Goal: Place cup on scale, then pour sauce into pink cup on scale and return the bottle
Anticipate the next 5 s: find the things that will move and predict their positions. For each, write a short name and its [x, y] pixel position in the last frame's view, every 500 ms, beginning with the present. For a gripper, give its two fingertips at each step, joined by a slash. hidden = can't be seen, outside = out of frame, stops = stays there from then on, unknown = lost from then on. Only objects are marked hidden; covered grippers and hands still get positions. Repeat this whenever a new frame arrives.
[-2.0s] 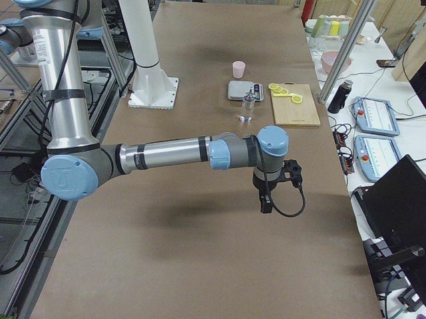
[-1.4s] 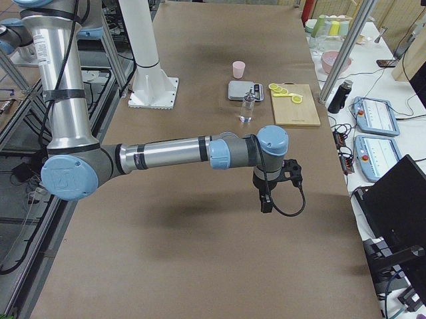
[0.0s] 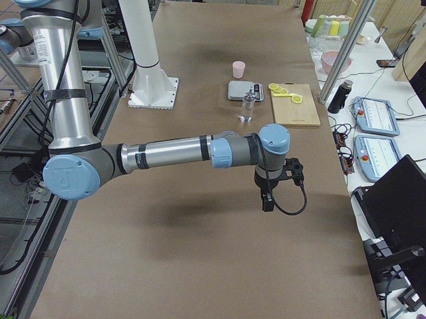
robot's left gripper: outside outside/[255, 2] [252, 14]/[251, 19] [248, 31]/[247, 37] [242, 44]/[241, 50] [240, 52]/[239, 58] [242, 55]/[241, 62] [241, 58]/[239, 64] [239, 61]/[237, 67] [238, 64]/[237, 67] [238, 66]/[237, 66]

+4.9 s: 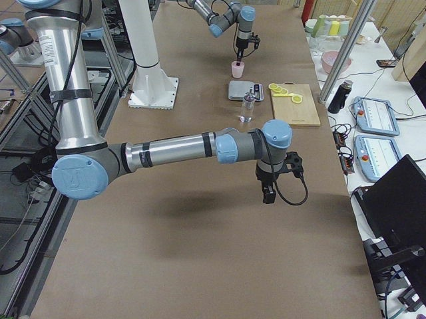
pink cup: [238, 69] [240, 68] [242, 66] [246, 71] [249, 75] [246, 78] [243, 82] stops
robot's left gripper: [238, 66]/[237, 66] [238, 65]/[238, 65] [243, 63]/[243, 63] [247, 64]/[247, 64] [249, 71]/[249, 71] [245, 75]/[245, 75] [242, 78]/[242, 78] [243, 78]/[242, 79] [247, 71]/[245, 77] [253, 51]/[252, 57] [258, 30]/[256, 36]
robot's right gripper: [260, 180]/[266, 201] [260, 180]/[266, 201] [260, 180]/[265, 201] [260, 180]/[265, 200] [259, 176]/[265, 196] [259, 171]/[266, 190] [260, 169]/[268, 187] [260, 167]/[269, 186] [260, 167]/[269, 185] [258, 165]/[267, 183] [250, 160]/[258, 177]

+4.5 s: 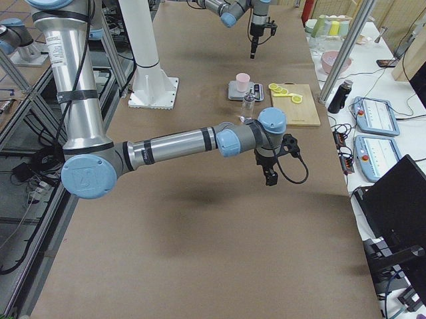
robot's left gripper: [253, 52]/[251, 59] [258, 31]/[256, 37] [258, 14]/[255, 21] [256, 6]/[253, 12] [255, 4]/[252, 10] [255, 3]/[253, 10] [255, 3]/[253, 9] [255, 3]/[253, 9] stops
robot's right gripper: [259, 165]/[268, 184] [250, 161]/[259, 178] [245, 145]/[252, 161] [240, 134]/[247, 149] [234, 122]/[243, 135] [231, 110]/[240, 122] [230, 104]/[238, 115] [228, 106]/[236, 116] [230, 105]/[238, 116] [233, 105]/[241, 116] [235, 102]/[244, 112]

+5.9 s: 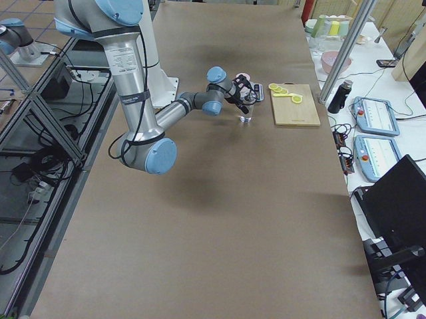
clear glass sauce bottle: [248, 108] [248, 108] [248, 108] [248, 108] [248, 108] [248, 108] [249, 107] [251, 107] [248, 102] [244, 95] [240, 88]
robot's right gripper: [238, 103]/[247, 113] [240, 102]/[249, 112] [243, 100]/[252, 110] [244, 100]/[252, 110] [245, 99]/[254, 109] [247, 100]/[254, 109] [248, 102]/[254, 108] [251, 101]/[257, 108] [251, 93]/[257, 100] [247, 88]/[253, 93] [241, 83]/[247, 86]

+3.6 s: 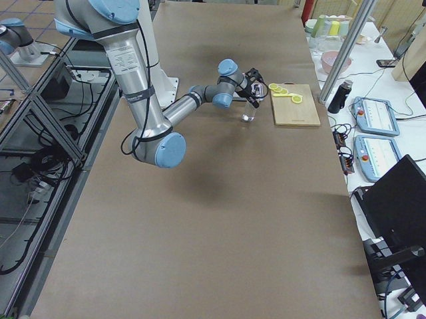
clear glass sauce bottle: [251, 107] [247, 100] [243, 94] [240, 87] [239, 81] [241, 81] [243, 81] [245, 81] [247, 81] [249, 81] [249, 85]
robot's right gripper: [252, 100]/[257, 107] [250, 92]/[256, 98] [246, 87]/[252, 92] [240, 82]/[246, 85] [240, 77]/[247, 79] [242, 78]/[249, 78] [243, 79]/[251, 79] [247, 82]/[256, 80] [249, 82]/[258, 78] [247, 81]/[256, 76] [247, 87]/[255, 81]

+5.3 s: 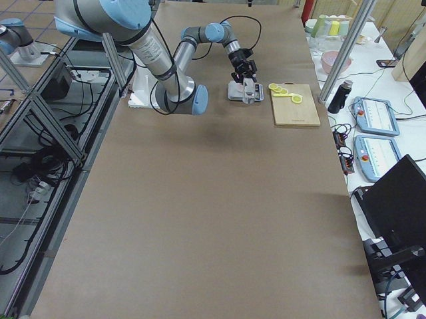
robot's right gripper: [246, 89]/[255, 84] [246, 89]/[254, 84] [245, 87]/[254, 81] [246, 86]/[254, 79] [246, 86]/[254, 79] [245, 87]/[254, 79] [245, 86]/[254, 79] [245, 86]/[253, 78] [246, 83]/[254, 77] [250, 84]/[257, 80] [256, 87]/[264, 86]

